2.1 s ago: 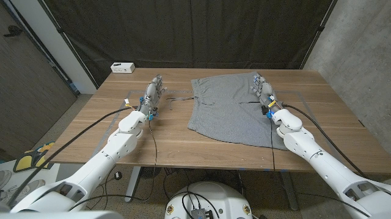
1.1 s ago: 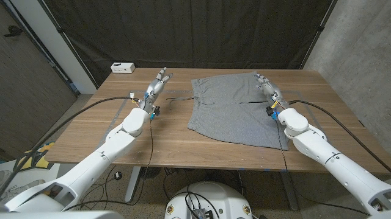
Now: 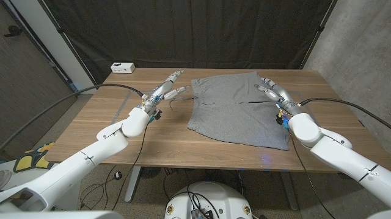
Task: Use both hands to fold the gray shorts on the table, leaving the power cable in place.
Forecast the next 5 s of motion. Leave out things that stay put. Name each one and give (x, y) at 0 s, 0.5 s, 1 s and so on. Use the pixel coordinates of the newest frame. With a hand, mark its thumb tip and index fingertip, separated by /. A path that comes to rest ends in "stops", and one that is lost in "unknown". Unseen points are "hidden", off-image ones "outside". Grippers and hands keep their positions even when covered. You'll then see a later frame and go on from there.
left robot hand: (187, 87)/(183, 71) (189, 95)/(188, 77) (192, 103)/(193, 83) (192, 111)/(195, 91) (191, 116)/(195, 93) (190, 121)/(194, 95) (187, 125)/(193, 97) (185, 127)/(193, 99) (185, 128)/(193, 101) (186, 127)/(193, 103) (188, 126)/(194, 108)
right robot hand: (255, 86)/(263, 78) (257, 93)/(265, 85) (259, 101)/(267, 91) (261, 109)/(269, 99) (264, 117)/(272, 106) (267, 124)/(275, 113) (270, 131)/(277, 119) (272, 138)/(278, 125) (273, 144)/(278, 131) (274, 149)/(278, 136) (275, 147)/(277, 137)

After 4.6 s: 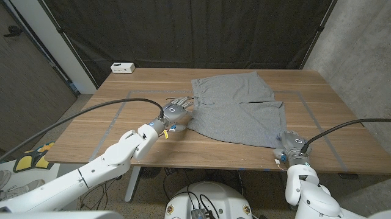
left robot hand: (186, 127)/(193, 103) (189, 125)/(194, 109) (191, 124)/(195, 113) (195, 124)/(197, 111) (199, 125)/(199, 109) (196, 124)/(199, 109) (194, 127)/(199, 108) (195, 129)/(201, 109) (196, 128)/(202, 113) (198, 126)/(203, 117) (196, 124)/(200, 119)
right robot hand: (274, 150)/(277, 137) (275, 147)/(277, 137) (275, 144)/(276, 137) (273, 141)/(274, 135) (271, 139)/(272, 134) (269, 137)/(271, 132) (269, 136)/(271, 132) (270, 136)/(271, 132) (271, 136)/(272, 132) (273, 136)/(273, 132) (275, 137)/(277, 132)

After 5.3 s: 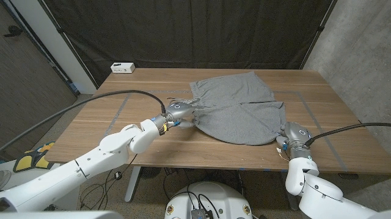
gray shorts: (237, 109) (236, 106) (236, 104) (236, 102) (236, 100) (238, 100) (239, 99) (238, 97) (237, 95) (235, 93) (233, 90)
left robot hand: (194, 124)/(197, 120) (191, 119)/(194, 116) (187, 112)/(189, 109) (183, 105)/(185, 102) (181, 97)/(182, 94) (181, 88)/(183, 85) (182, 87)/(184, 84) (181, 86)/(183, 83) (181, 85)/(182, 82) (180, 82)/(181, 79) (179, 78)/(181, 75)
right robot hand: (278, 137)/(280, 133) (285, 135)/(287, 131) (288, 131)/(290, 127) (292, 127)/(294, 122) (296, 124)/(298, 119) (301, 122)/(302, 116) (300, 108)/(301, 103) (294, 95)/(296, 90) (288, 82)/(290, 77) (282, 72)/(284, 67) (277, 66)/(279, 62)

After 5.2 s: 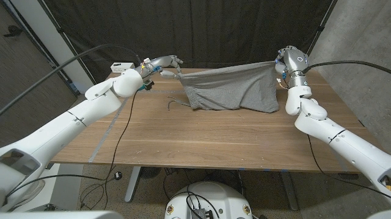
gray shorts: (232, 89) (230, 87) (229, 85) (227, 85) (225, 85) (223, 86) (222, 88) (218, 89) stops
left robot hand: (179, 77)/(181, 74) (179, 74)/(181, 71) (179, 73)/(181, 70) (179, 73)/(181, 70) (178, 74)/(180, 71) (177, 77)/(179, 75) (176, 81)/(178, 79) (174, 82)/(174, 76) (173, 82)/(168, 70) (172, 84)/(166, 65) (174, 82)/(169, 67)
right robot hand: (276, 64)/(277, 60) (272, 61)/(273, 57) (268, 59)/(269, 55) (264, 59)/(266, 55) (261, 60)/(262, 56) (256, 63)/(257, 59) (252, 67)/(254, 64) (250, 67)/(252, 62) (249, 66)/(252, 60) (257, 65)/(260, 59) (262, 70)/(264, 64)

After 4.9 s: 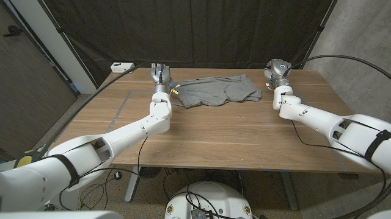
left robot hand: (172, 83)/(168, 66) (180, 80)/(174, 68) (183, 82)/(178, 70) (184, 85)/(179, 73) (190, 90)/(181, 78) (194, 95)/(184, 83) (196, 99)/(187, 87) (195, 101)/(189, 89) (194, 104)/(190, 91) (192, 103)/(192, 92) (191, 99)/(193, 92)
right robot hand: (265, 71)/(268, 64) (248, 67)/(249, 60) (241, 69)/(243, 62) (239, 77)/(240, 69) (237, 84)/(236, 76) (235, 88)/(236, 81) (233, 92)/(236, 86) (233, 95)/(236, 89) stops

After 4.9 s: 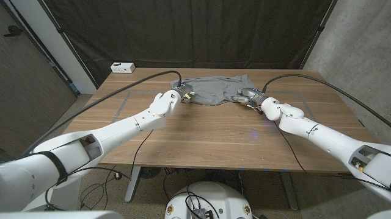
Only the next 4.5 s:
gray shorts: (216, 89) (216, 89) (216, 88) (217, 88) (218, 87) (220, 86) (221, 86) (222, 86) stops
left robot hand: (191, 100)/(193, 92) (192, 96)/(194, 91) (193, 93)/(196, 89) (194, 90)/(197, 86) (195, 86)/(198, 82) (196, 82)/(200, 79) (198, 79)/(202, 76) (200, 77)/(205, 74) (204, 75)/(209, 72) (208, 73)/(212, 70)

